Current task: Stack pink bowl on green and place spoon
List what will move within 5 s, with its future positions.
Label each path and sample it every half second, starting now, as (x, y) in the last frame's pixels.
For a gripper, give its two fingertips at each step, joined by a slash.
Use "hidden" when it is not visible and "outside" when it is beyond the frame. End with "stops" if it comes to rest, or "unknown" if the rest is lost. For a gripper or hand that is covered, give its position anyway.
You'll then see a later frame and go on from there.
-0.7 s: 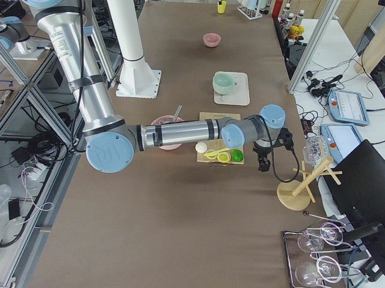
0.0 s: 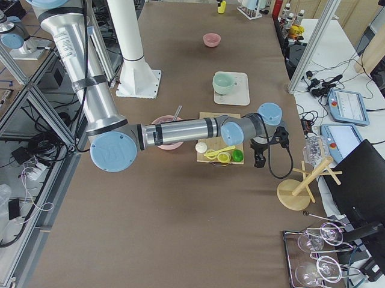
small pink bowl: (212, 40) (212, 40) (212, 40) (212, 40) (218, 45) (227, 52) (228, 61) (226, 71) (225, 78) stops
white spoon: hidden hidden (223, 132) (223, 132) (223, 132) (223, 132) (223, 132) (223, 132) (224, 130) (227, 122) (230, 114)
left gripper: (219, 7)/(220, 5) (215, 18)/(216, 16) (211, 29)/(212, 28) (213, 37)/(213, 36) (219, 44)/(219, 42) (226, 49)/(227, 48) (228, 57)/(228, 55) (228, 66)/(228, 64) (227, 70)/(228, 68) (227, 64)/(227, 62) (226, 57)/(227, 55)
right gripper: (259, 168)/(259, 165) (252, 155)/(251, 152) (244, 141)/(244, 138) (241, 134)/(241, 132) (236, 132)/(236, 130) (231, 131)/(231, 129) (228, 133)/(228, 130) (226, 135)/(227, 132) (226, 135)/(226, 132) (229, 125)/(229, 123) (231, 116)/(231, 114)

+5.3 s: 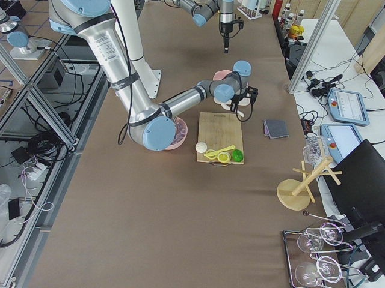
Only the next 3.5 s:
white spoon: (232, 110) hidden hidden hidden (226, 81) stops
left gripper: (226, 53)/(226, 51) (225, 45)/(225, 43) (224, 37)/(225, 34) (221, 23)/(222, 21) (216, 11)/(217, 9) (212, 7)/(212, 5) stops
right gripper: (233, 112)/(233, 110) (233, 106)/(233, 104) (232, 100)/(232, 98) (242, 130)/(241, 128) (253, 180)/(252, 177) (254, 197)/(253, 194) stops

